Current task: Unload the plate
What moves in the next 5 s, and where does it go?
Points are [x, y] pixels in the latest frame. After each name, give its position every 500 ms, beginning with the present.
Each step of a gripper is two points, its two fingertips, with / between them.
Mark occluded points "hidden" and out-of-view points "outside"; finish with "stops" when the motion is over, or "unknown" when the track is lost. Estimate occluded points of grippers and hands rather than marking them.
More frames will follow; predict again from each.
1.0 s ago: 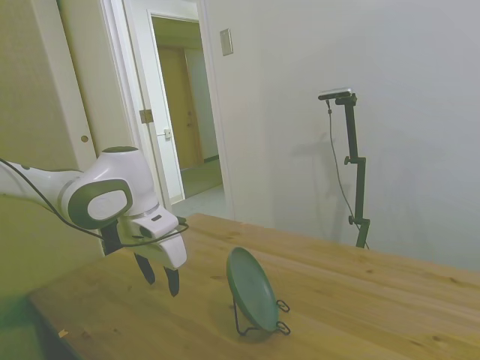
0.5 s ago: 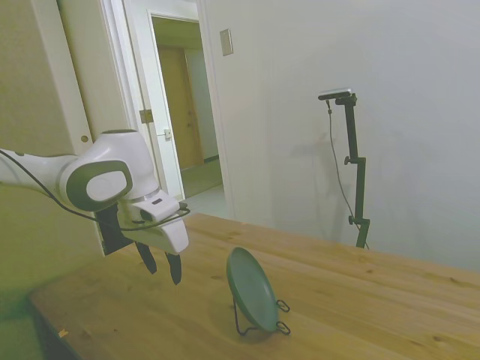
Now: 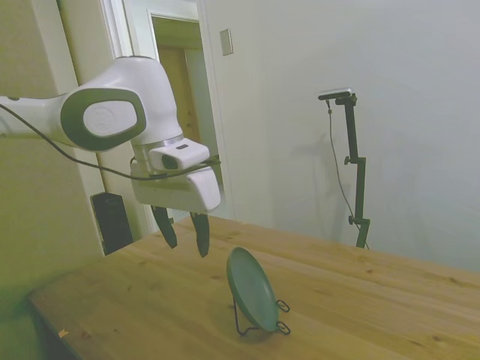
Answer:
green plate: [253, 290] [253, 290] [253, 290] [253, 290] [253, 290] [253, 290] [253, 290] [252, 289] [256, 291] [267, 275] [288, 240]
gripper: [202, 254]/[174, 246] [240, 258]/[203, 252] [252, 258]/[214, 250] [254, 263]/[219, 251] [232, 259]/[198, 248] [251, 275]/[215, 266] [241, 273]/[212, 266] [236, 271]/[220, 268] [236, 266]/[235, 266] [245, 252]/[244, 252] [267, 207]/[266, 207]

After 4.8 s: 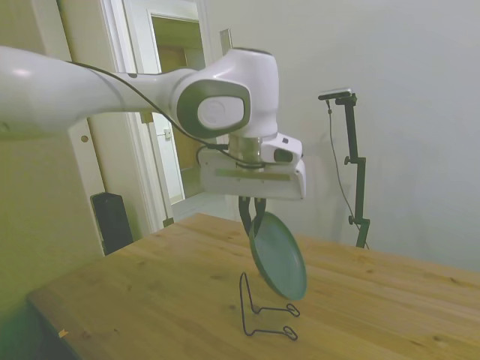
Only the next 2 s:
green plate: [278, 256] [304, 218] [321, 265] [330, 274] [338, 283]
gripper: [256, 229]/[255, 229] [281, 199]/[281, 199] [296, 244]/[296, 244] [306, 265]/[306, 265] [308, 256]/[304, 256]

